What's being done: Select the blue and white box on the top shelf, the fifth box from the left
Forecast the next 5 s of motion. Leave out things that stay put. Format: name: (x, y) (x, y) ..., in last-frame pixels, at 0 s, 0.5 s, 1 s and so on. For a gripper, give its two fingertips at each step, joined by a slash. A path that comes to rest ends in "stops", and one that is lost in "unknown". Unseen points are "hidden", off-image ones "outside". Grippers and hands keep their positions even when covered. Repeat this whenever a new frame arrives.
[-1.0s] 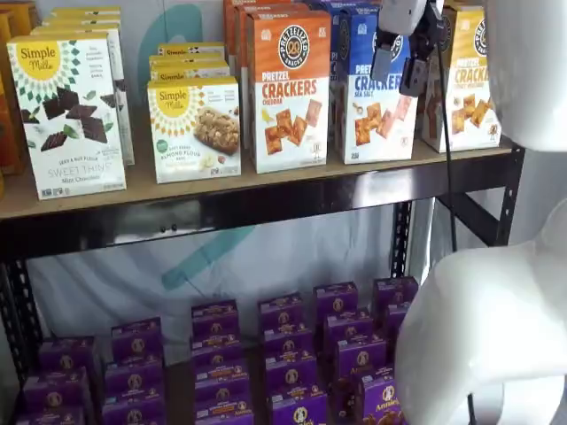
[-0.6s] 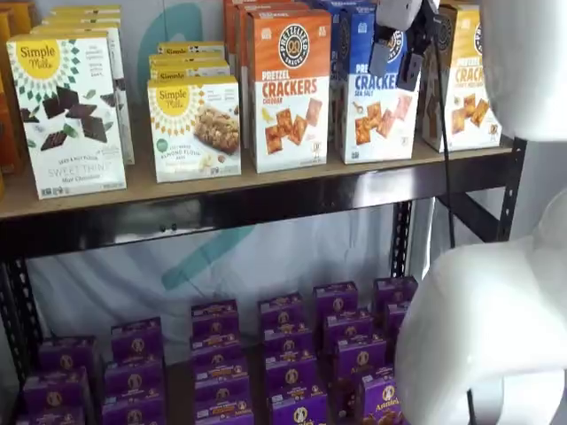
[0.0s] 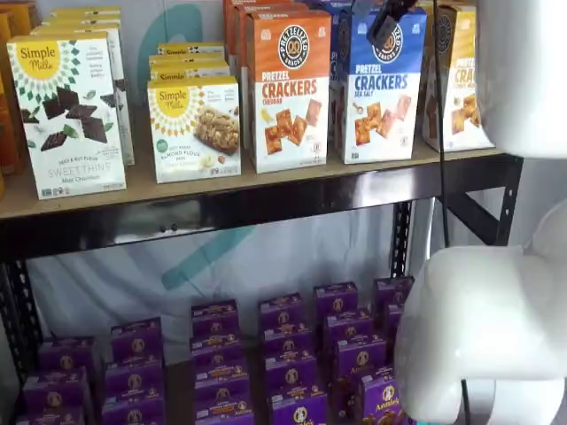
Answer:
blue and white pretzel crackers box: (380, 85) (380, 85) (380, 85) (380, 85) (380, 85) (381, 85) (381, 85) (382, 85) (383, 85) (385, 85) (398, 88)
robot gripper: (358, 15)/(378, 45) (357, 3)/(374, 25) (366, 14)/(379, 33) (369, 24)/(384, 39) (369, 30)/(384, 45) (369, 36)/(384, 52) (370, 42)/(383, 57) (371, 47)/(382, 59) (373, 47)/(384, 58) (376, 45)/(388, 54) (390, 44)/(403, 53)

